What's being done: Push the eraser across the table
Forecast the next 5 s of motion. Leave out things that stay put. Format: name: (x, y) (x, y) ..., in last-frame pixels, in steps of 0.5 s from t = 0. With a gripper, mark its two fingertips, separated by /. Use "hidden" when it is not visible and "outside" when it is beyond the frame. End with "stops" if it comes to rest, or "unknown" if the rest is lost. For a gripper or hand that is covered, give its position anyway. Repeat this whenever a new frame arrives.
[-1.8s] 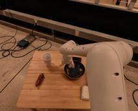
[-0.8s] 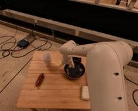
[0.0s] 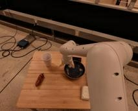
black eraser: (75, 60) (75, 60) (75, 60) (75, 60) (75, 60) (75, 60) (75, 60) (74, 60) (73, 59) (70, 60) (66, 60)
robot's right gripper: (60, 68)/(73, 68) (60, 68)/(73, 68) (60, 68)/(73, 68) (66, 64)/(79, 65) (70, 61)/(83, 61) (72, 59)/(84, 59) (73, 60)/(84, 60) (71, 60)/(82, 61) (68, 59)/(79, 60) (63, 59)/(74, 60) (60, 59)/(71, 60)

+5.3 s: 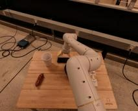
black eraser: (63, 60) (58, 61) (56, 62) (55, 62) (55, 62) (55, 62) (55, 65) (54, 69) (54, 71) (52, 71) (48, 72)
clear plastic cup: (47, 59) (47, 59) (46, 60) (45, 60) (45, 60) (45, 60) stops
black bowl: (75, 70) (75, 70) (75, 70) (75, 70) (75, 70) (75, 70) hidden (76, 74) (77, 75) (77, 75) hidden
robot's right gripper: (58, 59)/(69, 60) (53, 60)/(64, 60) (50, 59)/(61, 60) (52, 58)/(64, 59) (57, 58)/(68, 58) (58, 60)/(69, 58) (58, 66)/(69, 62) (59, 70)/(70, 67) (57, 72)/(69, 67) (53, 73)/(64, 67) (49, 72)/(60, 66)

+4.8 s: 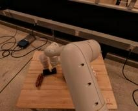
black eraser: (50, 71) (47, 72) (45, 73) (45, 73) (45, 73) (45, 73) (45, 73) (45, 73) (41, 74) (38, 74) (37, 75)
robot's right gripper: (51, 72)/(62, 66) (47, 71)/(59, 66) (46, 71)/(58, 67) (46, 70)/(58, 66) (45, 70)/(57, 67) (50, 69)/(62, 65) (56, 69)/(67, 64) (54, 72)/(65, 67) (50, 74)/(61, 68) (46, 74)/(58, 68) (44, 74)/(56, 68)

